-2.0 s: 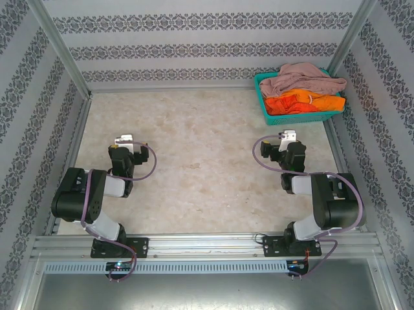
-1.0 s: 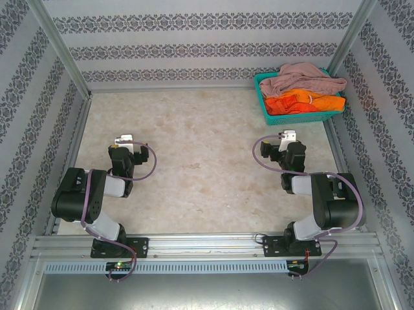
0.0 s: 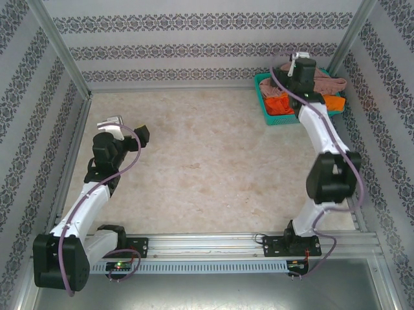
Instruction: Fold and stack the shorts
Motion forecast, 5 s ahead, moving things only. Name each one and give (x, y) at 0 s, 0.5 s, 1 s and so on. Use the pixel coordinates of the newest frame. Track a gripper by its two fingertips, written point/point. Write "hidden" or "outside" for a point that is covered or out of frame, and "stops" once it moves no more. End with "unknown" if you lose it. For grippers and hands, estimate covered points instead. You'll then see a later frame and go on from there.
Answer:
pink shorts: (301, 79) (301, 79) (301, 79) (301, 80) (293, 70) (284, 60) (275, 50) (208, 87) (197, 150) stops
robot's left gripper: (121, 129)/(143, 126) (131, 136)/(151, 133) (132, 139)/(151, 135) (133, 141)/(152, 136) (133, 141)/(152, 136) (132, 141)/(151, 136) (133, 138)/(151, 133) (127, 125)/(147, 120) (127, 129)/(146, 122) (157, 124)/(174, 117) (179, 121)/(179, 121)
robot's right gripper: (279, 73)/(300, 76) (276, 78)/(290, 83) (280, 86)/(287, 90) (278, 90)/(288, 97) (279, 85)/(284, 90) (280, 77)/(280, 77) (281, 4)/(281, 4) (217, 24)/(217, 24) (223, 143)/(223, 143) (226, 176)/(226, 176) (235, 155)/(235, 155)

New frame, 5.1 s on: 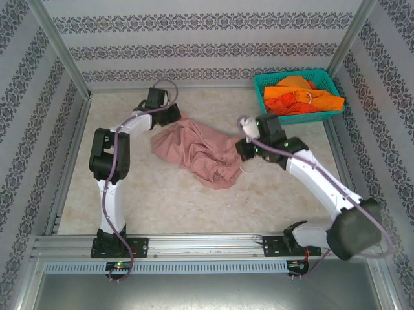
pink shorts: (197, 150) (204, 111) (191, 132) (184, 140) (187, 146) (198, 158) (204, 161) (203, 162) (202, 163) stops
robot's left gripper: (178, 115)/(178, 115) (134, 29)/(134, 29) (126, 132)/(134, 129) (120, 127)/(143, 120) (130, 157)/(150, 149) (131, 141)/(150, 131) (160, 121)/(174, 115) (165, 122)/(172, 118) (165, 123)/(165, 123) (147, 156)/(150, 155) (134, 106)/(147, 97)
robot's right gripper: (237, 147)/(237, 146) (247, 48)/(247, 48) (232, 147)/(239, 143) (217, 145)/(234, 143) (191, 163)/(208, 167) (221, 175)/(238, 182) (242, 135)/(260, 144) (258, 140)/(274, 152) (264, 141)/(267, 143) (256, 122)/(258, 123) (237, 119)/(253, 123)

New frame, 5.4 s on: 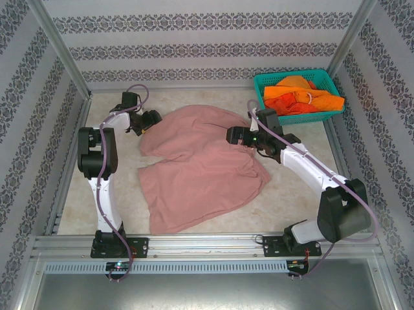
pink shorts: (199, 166) (199, 166) (200, 166) (203, 171) (203, 171) (203, 171) (201, 165) (196, 163) (196, 163) (195, 158) (193, 148)
robot's left gripper: (147, 128)/(158, 121) (159, 126)/(160, 125) (176, 115)/(176, 115) (168, 120)/(187, 123) (167, 136)/(178, 129) (178, 131)/(182, 129) (166, 93)/(166, 93) (135, 85)/(153, 78) (151, 162)/(169, 153) (145, 167)/(162, 156) (132, 142)/(146, 130)
robot's right gripper: (230, 134)/(249, 137) (226, 142)/(245, 145) (229, 142)/(248, 145) (241, 137)/(260, 142) (240, 141)/(259, 146) (240, 145)/(259, 150) (237, 148)/(256, 154) (237, 146)/(256, 152) (222, 127)/(239, 134) (226, 123)/(242, 132) (227, 116)/(243, 126)

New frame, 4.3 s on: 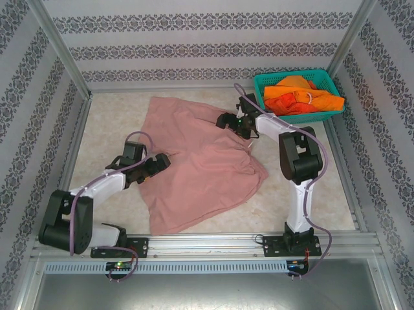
pink shorts: (196, 163) (194, 152) (192, 145) (192, 145) (192, 144) (192, 141) (192, 141) (191, 135) (181, 133) (169, 138) (179, 138)
robot's left gripper: (149, 173)/(166, 163) (139, 150)/(154, 139) (122, 139)/(138, 126) (130, 189)/(142, 173) (134, 199)/(143, 186) (135, 175)/(135, 175) (134, 169)/(134, 169) (131, 164)/(132, 163) (99, 130)/(99, 130) (104, 96)/(104, 96) (145, 78)/(146, 77)
robot's right gripper: (220, 125)/(237, 133) (228, 119)/(244, 128) (221, 104)/(238, 113) (229, 123)/(249, 122) (235, 142)/(256, 138) (234, 157)/(251, 144) (245, 180)/(249, 168) (243, 173)/(243, 172) (235, 168)/(235, 168) (235, 164)/(236, 164) (241, 160)/(241, 160)

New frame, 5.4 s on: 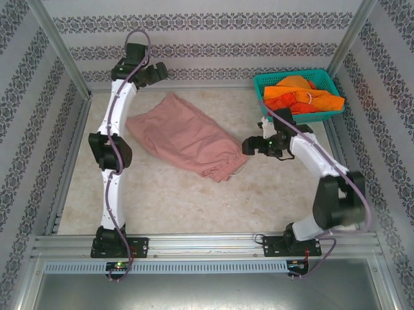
pink shorts: (186, 138) (186, 139) (186, 139) (185, 144) (183, 149) (183, 150) (183, 150) (183, 150) (181, 150) (178, 150) (196, 152)
robot's left gripper: (141, 82)/(161, 73) (149, 117)/(166, 107) (141, 132)/(156, 121) (132, 156)/(147, 142) (128, 147)/(143, 133) (130, 153)/(145, 139) (165, 121)/(178, 118) (216, 156)/(223, 155) (212, 160)/(217, 159) stops
robot's right gripper: (244, 151)/(263, 153) (193, 166)/(210, 167) (200, 174)/(217, 177) (213, 176)/(229, 179) (224, 134)/(240, 140) (226, 147)/(242, 154) (245, 129)/(264, 132) (251, 149)/(266, 158) (234, 158)/(244, 167) (227, 156)/(235, 164) (225, 158)/(226, 159)

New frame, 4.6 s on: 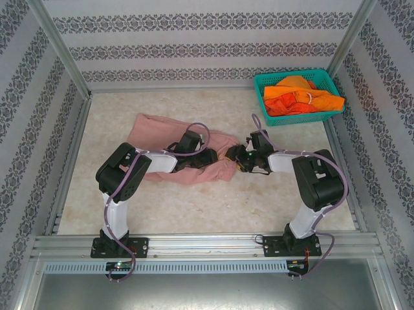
pink shorts: (178, 150) (200, 152) (222, 154) (239, 154) (228, 156) stops
robot's left gripper: (211, 159)/(216, 158) (207, 159)/(213, 157) (179, 136)/(195, 130) (166, 150)/(183, 144) (163, 156)/(180, 149) (172, 149)/(185, 141) (179, 156)/(189, 149) (185, 152)/(192, 147) (192, 147)/(192, 147) stops
robot's right gripper: (226, 156)/(232, 163) (227, 158)/(227, 158) (264, 147)/(265, 147) (287, 125)/(288, 125) (206, 137)/(220, 134) (212, 116)/(228, 126) (191, 131)/(205, 141) (203, 126)/(216, 132) (201, 140)/(216, 142) (203, 145)/(211, 146) (207, 145)/(207, 145)

